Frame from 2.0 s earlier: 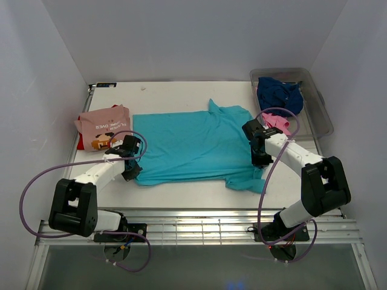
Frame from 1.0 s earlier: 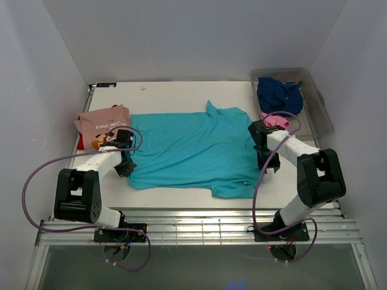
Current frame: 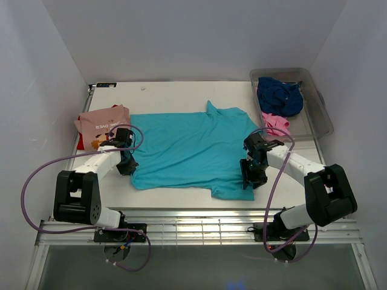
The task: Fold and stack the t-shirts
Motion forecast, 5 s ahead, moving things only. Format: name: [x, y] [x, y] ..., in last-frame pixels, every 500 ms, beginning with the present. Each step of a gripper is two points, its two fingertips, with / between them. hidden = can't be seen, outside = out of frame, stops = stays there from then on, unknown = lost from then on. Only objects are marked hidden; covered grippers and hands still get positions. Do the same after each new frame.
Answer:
teal t-shirt: [197, 150] [197, 150] [197, 151] [196, 151] [195, 150] [194, 148] [193, 145] stops
right gripper: [244, 189]/[255, 189] [246, 196]/[256, 195] [248, 192]/[254, 192] [250, 188]/[253, 188] [250, 181]/[252, 180] [249, 172]/[251, 171] [246, 159]/[248, 159] [243, 150]/[245, 149] stops

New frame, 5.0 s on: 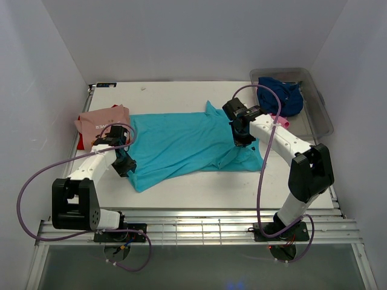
left gripper: [127, 177]/[134, 172] [128, 181]/[135, 175] [131, 182]/[138, 176] [131, 179]/[135, 176] [127, 176]/[130, 174] [123, 173]/[126, 171] [119, 166]/[121, 164] [119, 157]/[121, 155] [120, 156]/[122, 155] [121, 149]/[123, 147] [125, 144]/[129, 142]
right gripper: [242, 147]/[245, 147] [242, 149]/[245, 148] [242, 149]/[245, 148] [242, 147]/[245, 147] [242, 142]/[245, 141] [243, 138]/[245, 137] [243, 139]/[246, 138] [244, 139]/[247, 138] [245, 140]/[247, 139] [244, 140]/[246, 140] [244, 134]/[248, 133]

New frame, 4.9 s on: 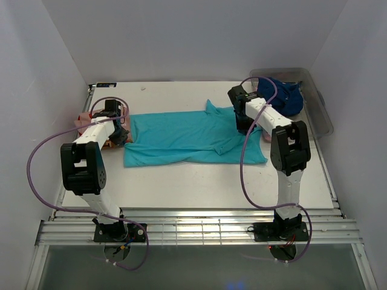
left gripper: [123, 146]/[125, 144] [135, 138]/[145, 132] [165, 153]/[175, 151] [176, 163]/[183, 162] [179, 165]/[182, 165] [178, 167]/[181, 165] [187, 164]/[190, 163] [204, 156]/[207, 155] [211, 157]/[214, 157] [211, 160]/[214, 160] [210, 168]/[213, 167]
right gripper: [245, 135]/[247, 134] [239, 129]/[251, 128] [223, 140]/[235, 139] [219, 149]/[226, 148] [221, 145]/[223, 145] [217, 133]/[220, 132] [223, 122]/[230, 122] [234, 124]/[244, 123] [236, 132]/[247, 131] [237, 133]/[246, 132] [238, 129]/[243, 128]

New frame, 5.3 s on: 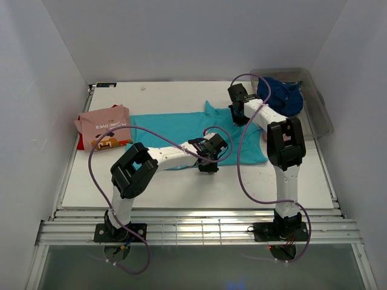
teal t-shirt: [195, 139] [195, 139] [196, 139] [196, 140] [199, 142] [201, 145] stops
left gripper: [210, 173]/[213, 172] [215, 167]/[218, 166] [214, 165]/[218, 164] [207, 171]/[211, 169] [206, 175]/[210, 174] [216, 173]/[222, 172] [200, 162]/[212, 159] [165, 160]/[179, 156] [145, 168]/[160, 163] [135, 174]/[150, 168] [151, 153]/[166, 145]
right gripper: [238, 126]/[241, 126] [238, 125]/[241, 124] [237, 124]/[240, 123] [237, 124]/[240, 124] [237, 123]/[240, 122] [238, 121]/[243, 120] [238, 134]/[249, 132] [240, 150]/[248, 149] [240, 157]/[244, 157] [241, 160]/[244, 159] [238, 143]/[244, 142]

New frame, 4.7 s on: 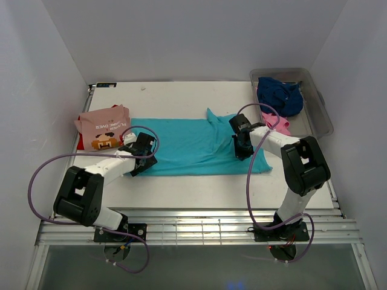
left gripper: [132, 176]/[147, 169] [168, 133]/[182, 125] [211, 138]/[226, 136] [213, 136]/[226, 135] [216, 145]/[225, 144] [217, 144]/[222, 143] [217, 140]/[221, 139] [217, 140]/[220, 138] [216, 140]/[219, 139] [216, 143]/[220, 142] [217, 147]/[227, 147]
right gripper: [241, 160]/[244, 159] [235, 128]/[243, 127] [238, 136]/[244, 135] [238, 131]/[242, 130] [238, 129]/[245, 128] [237, 133]/[244, 132] [236, 133]/[242, 132] [237, 134]/[241, 133] [238, 137]/[242, 136] [239, 128]/[243, 127] [240, 126]/[246, 126]

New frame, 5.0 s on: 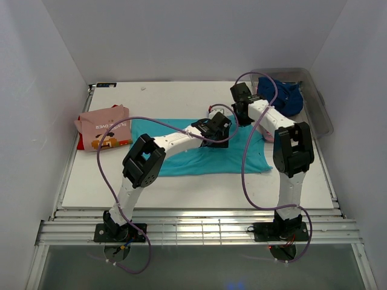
left gripper: [217, 147]/[227, 147] [183, 138]/[195, 133] [155, 127]/[167, 122] [142, 123]/[155, 119] [139, 125]/[152, 120] [137, 125]/[150, 121] stops
right gripper: [240, 126]/[246, 126] [243, 131]/[253, 129] [238, 118]/[249, 117] [234, 114]/[244, 113] [233, 117]/[242, 116] [234, 118]/[239, 117] [237, 111]/[240, 110] [236, 111]/[241, 111] [232, 107]/[243, 107] [231, 111]/[242, 110] [235, 112]/[238, 111]

